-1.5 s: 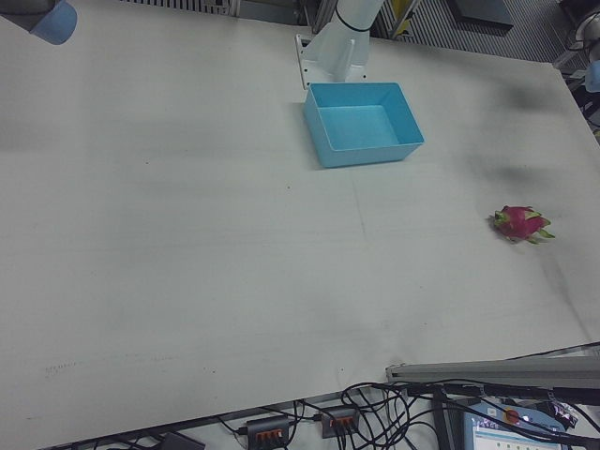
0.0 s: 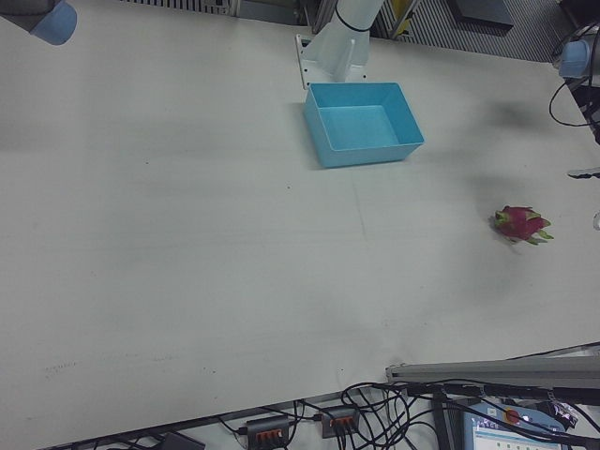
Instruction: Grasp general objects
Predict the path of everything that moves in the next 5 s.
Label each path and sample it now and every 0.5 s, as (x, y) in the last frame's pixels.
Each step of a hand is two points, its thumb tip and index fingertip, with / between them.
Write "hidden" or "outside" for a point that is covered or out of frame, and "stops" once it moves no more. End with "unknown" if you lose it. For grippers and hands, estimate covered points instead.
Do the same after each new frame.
pink dragon fruit: (521, 223) (521, 223) (521, 223) (521, 223) (521, 223) (520, 222) (519, 221) (520, 216) (522, 211) hidden hidden
white five-fingered robot hand: (568, 173)/(595, 226) (547, 180)/(555, 232) (533, 187)/(531, 239) (526, 194)/(521, 246) (520, 202)/(513, 253) (521, 204)/(513, 252) (522, 205)/(514, 250) (526, 200)/(516, 238) (530, 195)/(518, 228) outside outside

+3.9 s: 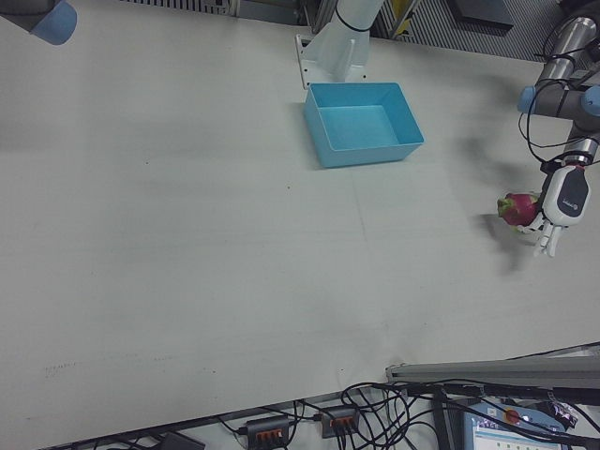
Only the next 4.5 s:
pink dragon fruit: (522, 211) hidden hidden (580, 134) (539, 120) (465, 93) (395, 71) (373, 87) (352, 102) (338, 112)
white five-fingered robot hand: (530, 195)/(518, 228) outside outside (557, 116)/(583, 149) (523, 104)/(538, 135) (462, 82)/(455, 109) (403, 62)/(378, 86) (379, 70)/(365, 97) (355, 77)/(352, 108) (339, 82)/(344, 114)

